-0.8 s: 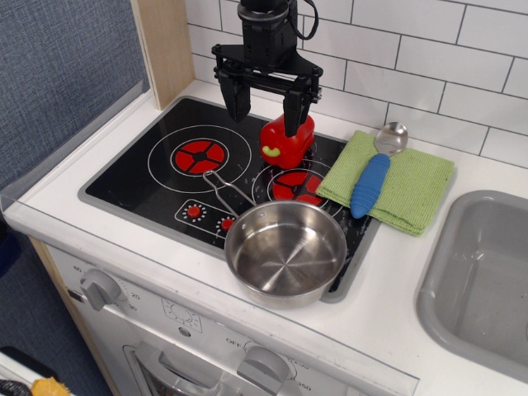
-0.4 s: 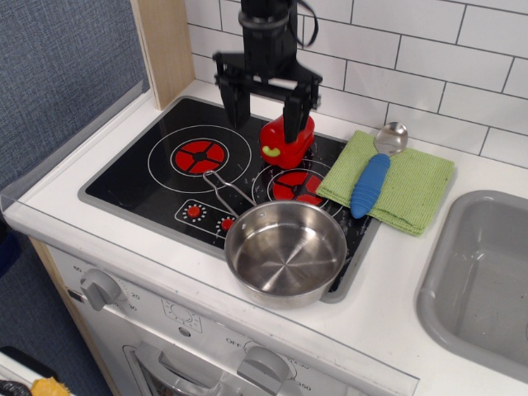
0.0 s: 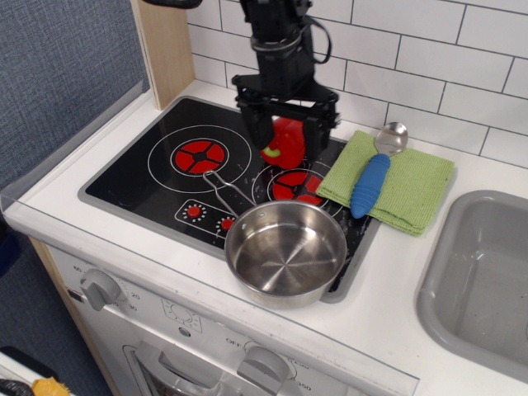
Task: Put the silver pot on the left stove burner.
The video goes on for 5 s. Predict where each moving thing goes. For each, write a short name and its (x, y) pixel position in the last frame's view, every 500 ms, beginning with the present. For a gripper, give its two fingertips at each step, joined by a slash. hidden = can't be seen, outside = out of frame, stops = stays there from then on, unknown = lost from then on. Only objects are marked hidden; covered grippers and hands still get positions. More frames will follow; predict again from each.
silver pot: (284, 251) (284, 251) (284, 251) (284, 251) (287, 249) (295, 246) (279, 188) (251, 123) (216, 91) (201, 93) (193, 109)
black robot gripper: (262, 148)/(314, 161) (302, 177)/(359, 204) (323, 211)/(383, 245) (317, 251)/(376, 282) (319, 277)/(366, 301) (334, 281)/(352, 293) (326, 214)/(340, 221) (304, 136)/(319, 139) (261, 96)/(276, 97) (244, 99)/(257, 101) (234, 113)/(249, 114)

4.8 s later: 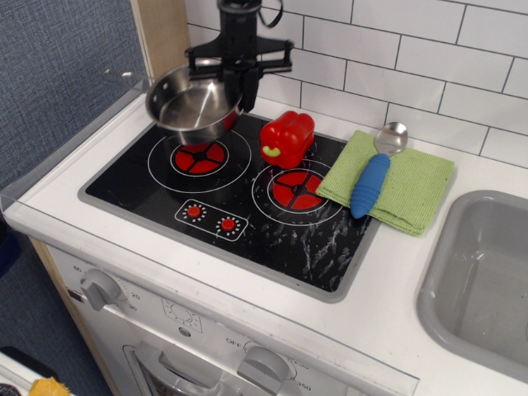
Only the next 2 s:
silver pot: (193, 102) (194, 118) (195, 128) stops
black robot gripper: (236, 110)/(248, 112) (231, 118)/(250, 118) (227, 111)/(260, 110) (225, 85)/(278, 89) (233, 81)/(284, 92)

